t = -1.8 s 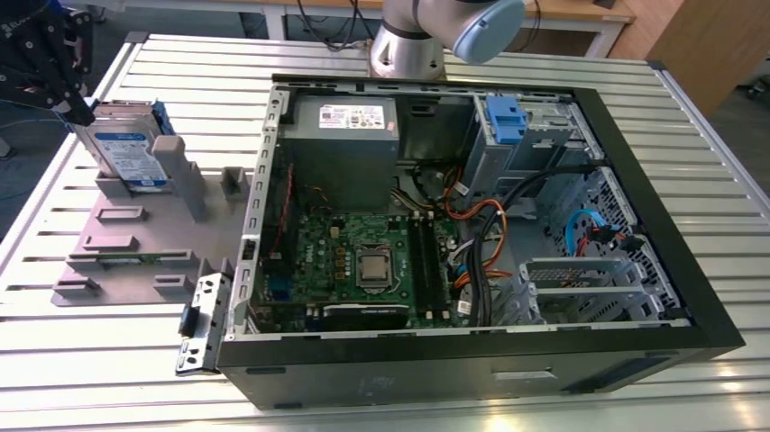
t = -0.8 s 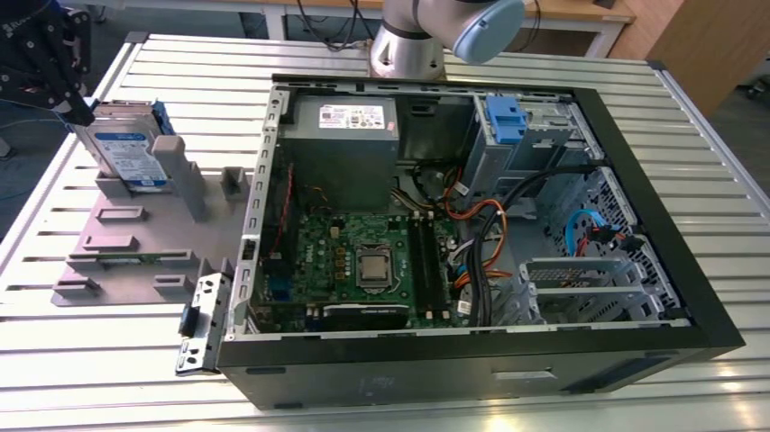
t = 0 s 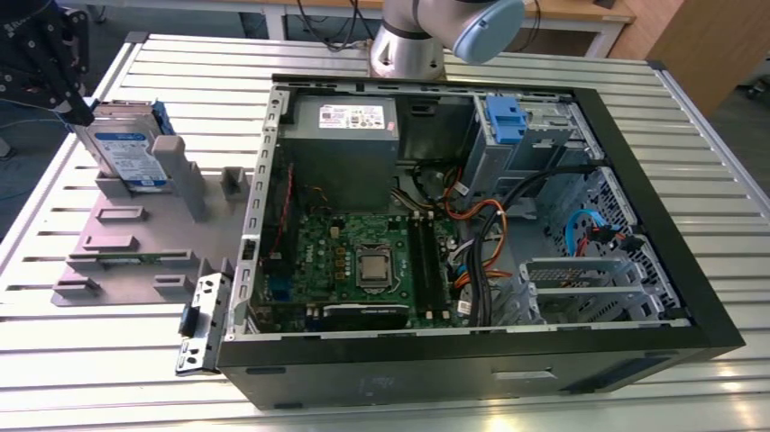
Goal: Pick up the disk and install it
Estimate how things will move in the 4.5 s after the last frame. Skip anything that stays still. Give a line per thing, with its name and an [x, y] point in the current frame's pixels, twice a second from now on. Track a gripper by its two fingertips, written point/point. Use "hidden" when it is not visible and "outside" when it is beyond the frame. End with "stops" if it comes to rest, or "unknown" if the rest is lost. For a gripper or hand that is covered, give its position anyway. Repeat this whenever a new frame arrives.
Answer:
gripper: [99, 144]/[99, 144] [99, 144]/[99, 145] [99, 144]/[99, 145] [101, 142]/[97, 148] [105, 135]/[93, 153] [107, 132]/[90, 156] stops

